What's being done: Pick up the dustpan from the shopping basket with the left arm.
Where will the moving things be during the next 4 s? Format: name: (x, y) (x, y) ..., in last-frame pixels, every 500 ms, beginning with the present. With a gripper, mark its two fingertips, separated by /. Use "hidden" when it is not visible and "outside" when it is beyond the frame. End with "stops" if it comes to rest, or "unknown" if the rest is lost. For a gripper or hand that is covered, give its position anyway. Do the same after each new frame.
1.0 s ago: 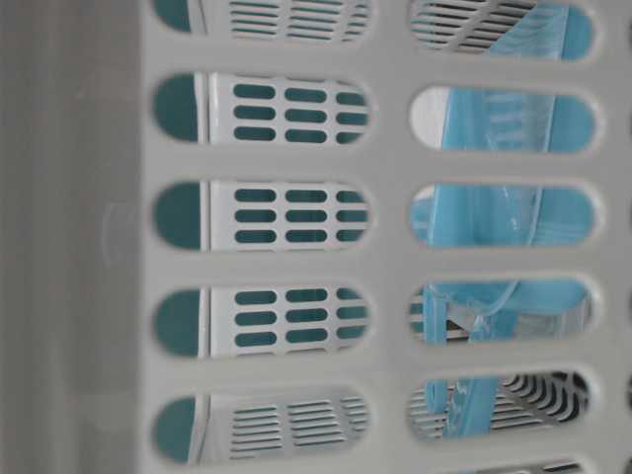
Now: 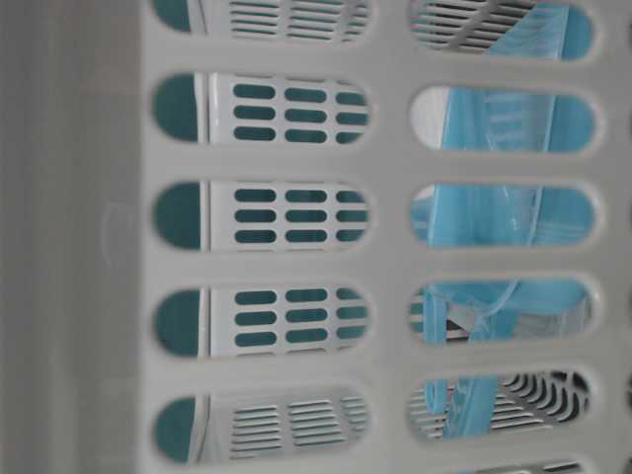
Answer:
light blue dustpan: (513, 196) (513, 196) (513, 195) (452, 190) (216, 157) (133, 126) (153, 129) (179, 133) (194, 134)
black robot gripper: outside (366, 347)/(389, 397) (503, 352)/(545, 387) (428, 356)/(448, 380) (165, 325)/(162, 345) (72, 289)/(70, 312) (80, 286)/(78, 308) (95, 284)/(93, 306) (105, 282)/(103, 305)

